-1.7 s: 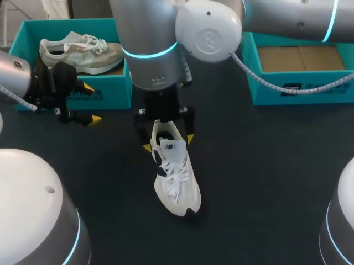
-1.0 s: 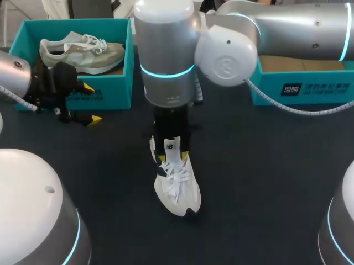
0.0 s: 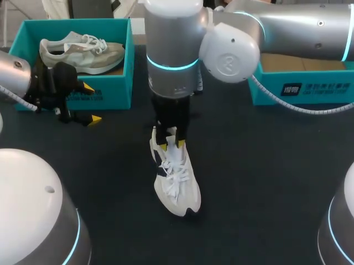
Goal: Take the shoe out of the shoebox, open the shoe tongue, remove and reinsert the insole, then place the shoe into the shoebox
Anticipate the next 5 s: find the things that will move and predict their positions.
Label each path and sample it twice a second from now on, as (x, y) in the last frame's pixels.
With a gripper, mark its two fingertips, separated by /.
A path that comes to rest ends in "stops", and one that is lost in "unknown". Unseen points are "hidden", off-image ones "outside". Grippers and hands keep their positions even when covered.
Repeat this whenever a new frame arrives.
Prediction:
white and navy sneaker: (175, 170) (175, 170) (175, 170) (175, 170) (175, 170) (175, 170) (175, 170) (175, 159) (176, 146) (176, 133) (197, 112)
robot's right gripper: (165, 151)/(176, 149) (171, 146)/(177, 144) (168, 146)/(176, 144) (161, 138)/(180, 122) (162, 134)/(171, 109) (160, 129)/(158, 107) (167, 134)/(162, 117) (165, 134)/(164, 129) (166, 128)/(165, 125) (164, 96)/(163, 92) (164, 69)/(163, 65)

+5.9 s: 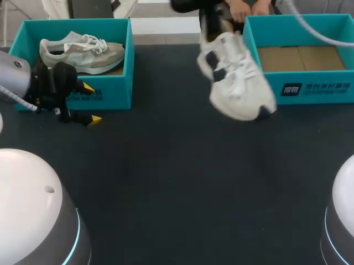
white and navy sneaker: (236, 73) (274, 64) (298, 55) (329, 44) (341, 42) (349, 40) (342, 42) (336, 44) (331, 42) (326, 37) (321, 33)
robot's right gripper: (215, 41)/(214, 37) (254, 34)/(253, 31) (270, 31)/(268, 28) (320, 20)/(318, 17) (332, 18)/(331, 16) (342, 20)/(341, 17) outside outside outside outside outside

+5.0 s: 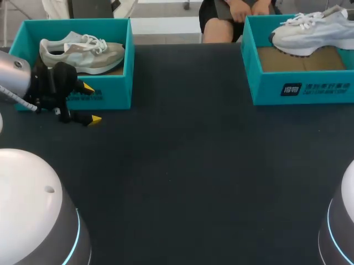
white and navy sneaker: (321, 33) (319, 36) (317, 40) (313, 47) (311, 54) (310, 61) (310, 67) (310, 72) (310, 74) stops
robot's right gripper: outside outside outside outside outside outside outside (353, 75)/outside (352, 78)/outside (349, 77)/outside (347, 75)/outside

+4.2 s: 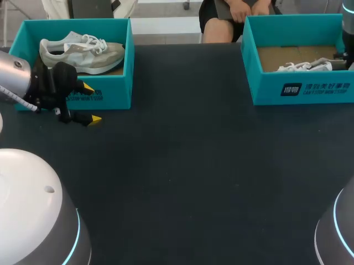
robot's left gripper: (92, 97)/(99, 121) (92, 97)/(99, 121) (92, 97)/(99, 121) (92, 97)/(99, 121) (92, 97)/(99, 121) (92, 97)/(99, 121) (92, 97)/(99, 121) (72, 68)/(70, 97) (64, 65)/(49, 91) (59, 63)/(41, 87) (51, 55)/(27, 69)
robot's right gripper: (352, 78)/outside (348, 76)/outside (348, 73)/outside (346, 69)/outside (345, 56)/outside (318, 54)/(344, 56) (313, 56)/(345, 57) stops

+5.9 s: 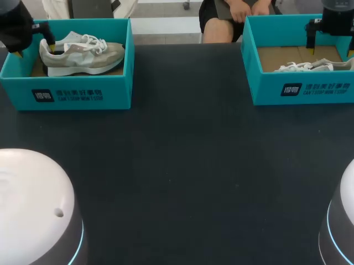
beige sneaker: (81, 55) (81, 55) (81, 55) (81, 55) (81, 55) (80, 51) (74, 43) (63, 23) (54, 7) (55, 10) (61, 24)
robot's left gripper: (52, 52)/(24, 58) (49, 45)/(22, 48) (53, 43)/(30, 44) (48, 50)/(36, 50) (50, 58)/(38, 57) (45, 58)/(42, 58) (37, 48)/(33, 48) (16, 19)/(11, 19) (10, 15)/(6, 14) (7, 16)/(3, 16) (9, 32)/(3, 31)

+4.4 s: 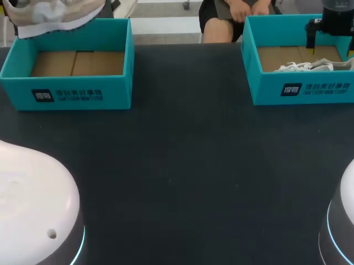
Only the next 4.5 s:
beige sneaker: (54, 8) (56, 18) (80, 49) (88, 63) (111, 83) (154, 112) (179, 135) (186, 158) (186, 172) (185, 175)
robot's left gripper: (11, 16)/(6, 16) (6, 25)/(1, 25) (23, 53)/(18, 53) (32, 70)/(26, 69) (47, 88)/(41, 88) (95, 117)/(90, 116) (120, 133)/(115, 132) (131, 154)/(127, 153) (131, 169)/(126, 168) (133, 175)/(129, 174)

